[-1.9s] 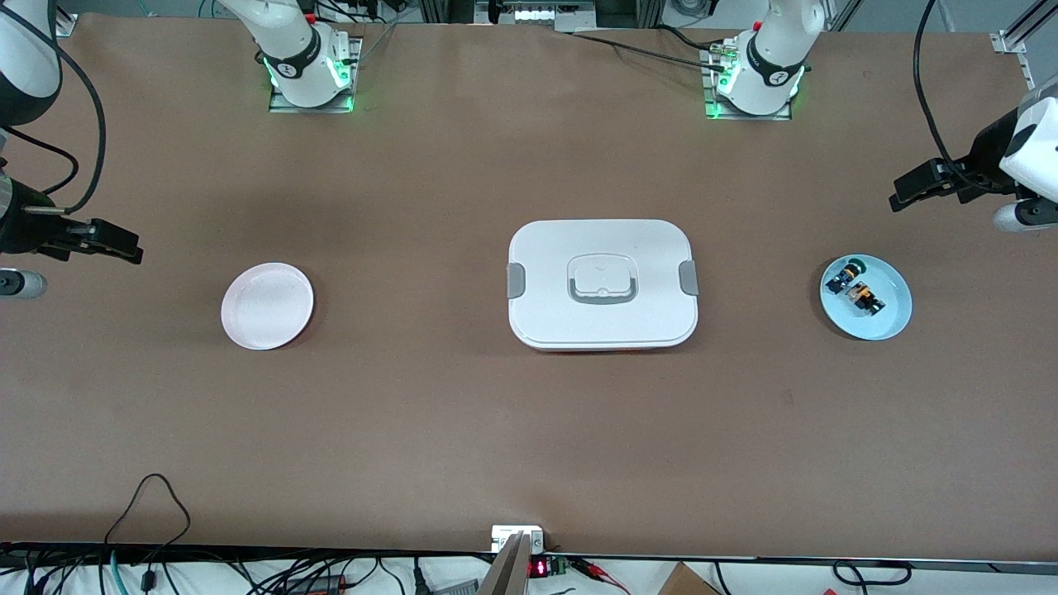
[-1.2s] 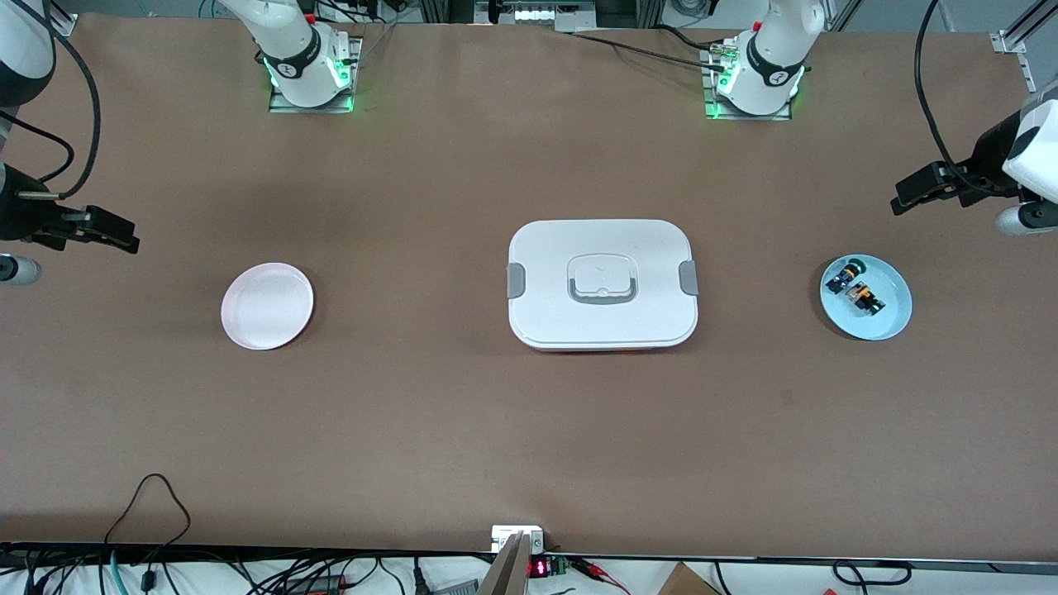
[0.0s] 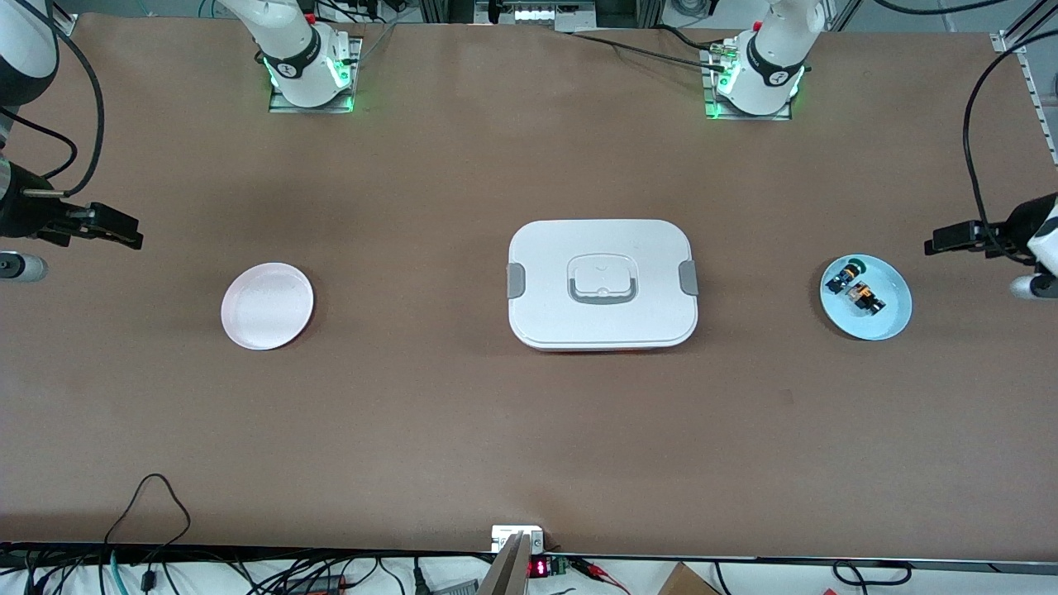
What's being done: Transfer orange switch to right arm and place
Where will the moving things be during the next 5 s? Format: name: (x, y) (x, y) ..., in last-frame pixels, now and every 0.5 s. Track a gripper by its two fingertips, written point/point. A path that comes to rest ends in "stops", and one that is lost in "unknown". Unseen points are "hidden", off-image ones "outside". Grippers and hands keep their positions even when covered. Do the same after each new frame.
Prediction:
robot's left gripper: (927, 249)/(983, 252) (896, 276)/(945, 286) (872, 280)/(916, 294) (865, 286)/(907, 306) (858, 290)/(898, 311) (853, 289)/(893, 311) (852, 289)/(892, 311) (856, 291)/(895, 314) (862, 293)/(901, 317) (867, 290)/(904, 318) (881, 285)/(910, 320)
robot's right gripper: (70, 240)/(136, 243) (70, 244)/(136, 246) (70, 244)/(136, 246) (95, 247)/(126, 249) (82, 245)/(144, 247) (77, 245)/(139, 248) (69, 242)/(131, 245) (87, 231)/(147, 232) (157, 231)/(203, 225) (216, 235)/(247, 224) (226, 241)/(256, 233)

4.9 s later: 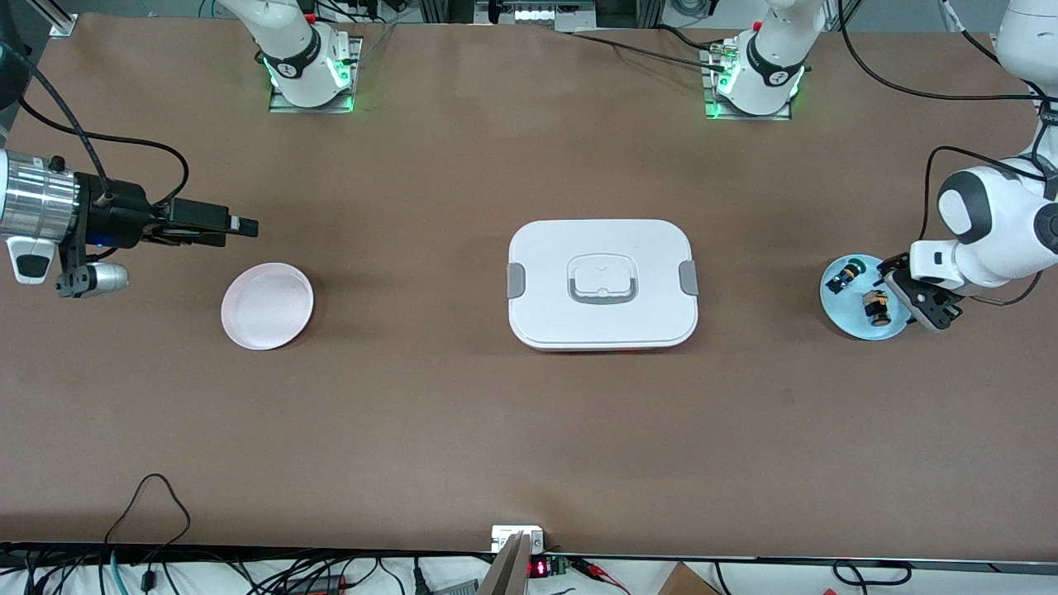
orange and black switch: (876, 307) (876, 307) (876, 307) (876, 307) (876, 307) (876, 307) (876, 307) (877, 309) (880, 311) (848, 313) (765, 296)
robot's left gripper: (878, 286)/(909, 320) (886, 284)/(908, 324) (880, 283)/(898, 324) (879, 284)/(894, 325) (877, 286)/(891, 326) (874, 288)/(887, 328) (873, 289)/(887, 328) (873, 296)/(883, 327) (877, 298)/(888, 330) (847, 299)/(855, 335) (759, 278)/(759, 320)
robot's right gripper: (226, 240)/(256, 231) (226, 252)/(256, 245) (228, 252)/(258, 245) (229, 251)/(259, 245) (237, 250)/(266, 244) (258, 248)/(281, 239) (271, 249)/(289, 241) (275, 248)/(291, 240) (284, 248)/(296, 240) (324, 239)/(327, 227) (358, 246)/(344, 230)

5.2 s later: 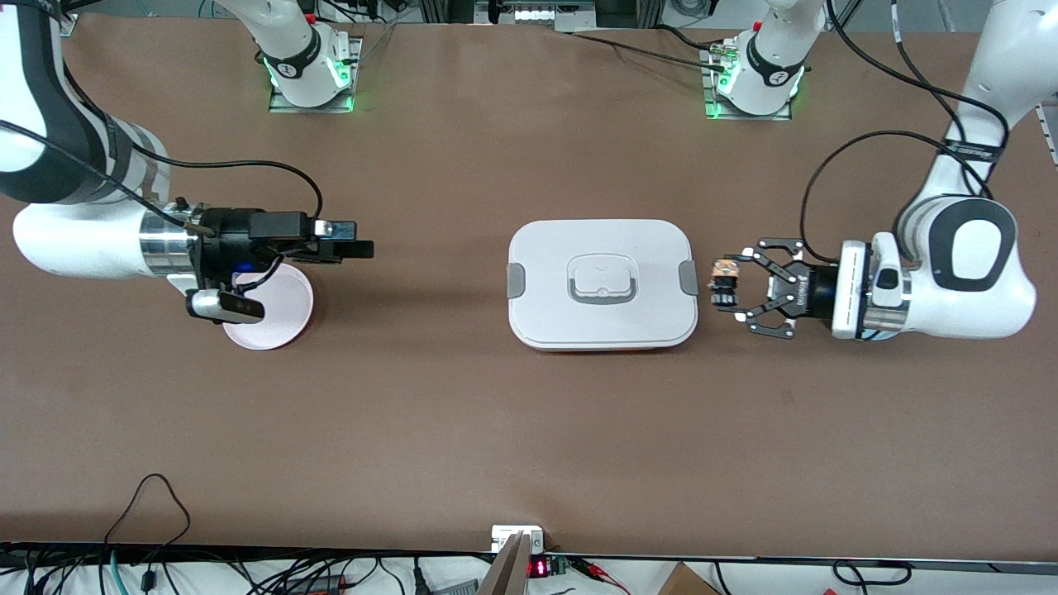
orange and black switch: (724, 284) (602, 237) (531, 227) (512, 229) (501, 232) (495, 234) (494, 235) (494, 235) (494, 235) (482, 238) (443, 249)
robot's left gripper: (720, 260)/(715, 305) (609, 205)/(597, 258) (520, 197)/(512, 252) (502, 201)/(496, 255) (495, 201)/(488, 255) (494, 209)/(488, 262) (493, 209)/(486, 262) (493, 209)/(486, 262) (493, 209)/(486, 263) (513, 209)/(505, 277) (616, 255)/(616, 328)
robot's right gripper: (375, 248)/(360, 232) (417, 238)/(401, 222) (462, 233)/(448, 219) (489, 224)/(477, 211) (497, 225)/(487, 208) (500, 228)/(492, 211) (504, 238)/(498, 222) (508, 235)/(505, 227) (508, 235)/(505, 227) (507, 236)/(504, 228) (501, 240)/(498, 232)

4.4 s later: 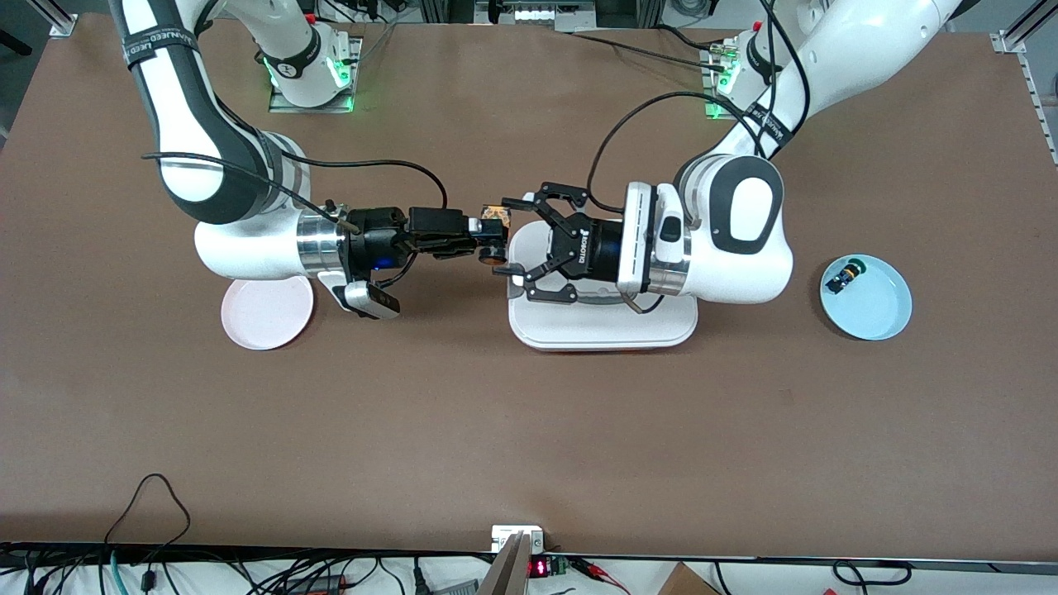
orange and black switch: (493, 235) (453, 246) (414, 257) (361, 265) (278, 264) (251, 291) (253, 300) (266, 299) stops
robot's left gripper: (501, 206)/(493, 267) (579, 238)/(575, 310) (721, 286)/(729, 360) (874, 261)/(875, 329) (947, 249)/(967, 310) (955, 214)/(1009, 267) (845, 192)/(905, 232) (829, 202)/(893, 237) (882, 214)/(956, 242) (933, 205)/(1011, 220) (919, 204)/(994, 209)
robot's right gripper: (508, 235)/(505, 227) (506, 236)/(503, 229) (460, 263)/(459, 255) (367, 266)/(372, 257) (268, 269)/(277, 255) (231, 307)/(237, 291) (250, 310)/(255, 294) (259, 310)/(263, 295) (265, 312)/(272, 290) (226, 315)/(252, 276) (208, 292)/(251, 270)

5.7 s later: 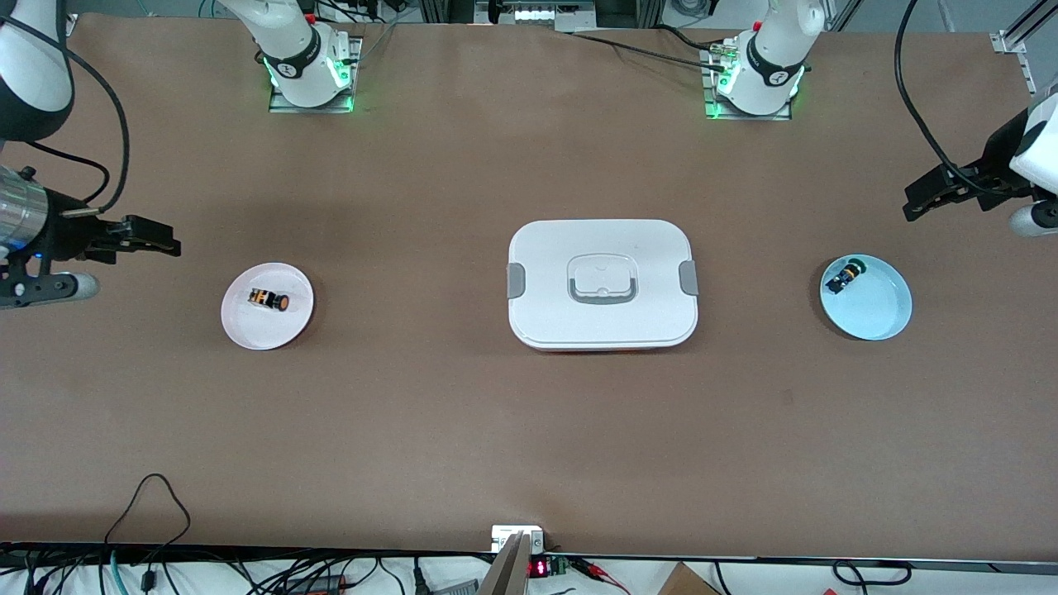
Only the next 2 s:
robot's right gripper: (116, 256)/(175, 250) (67, 231)/(133, 242) (49, 243)/(117, 247) (66, 228)/(130, 232) (60, 224)/(123, 228)

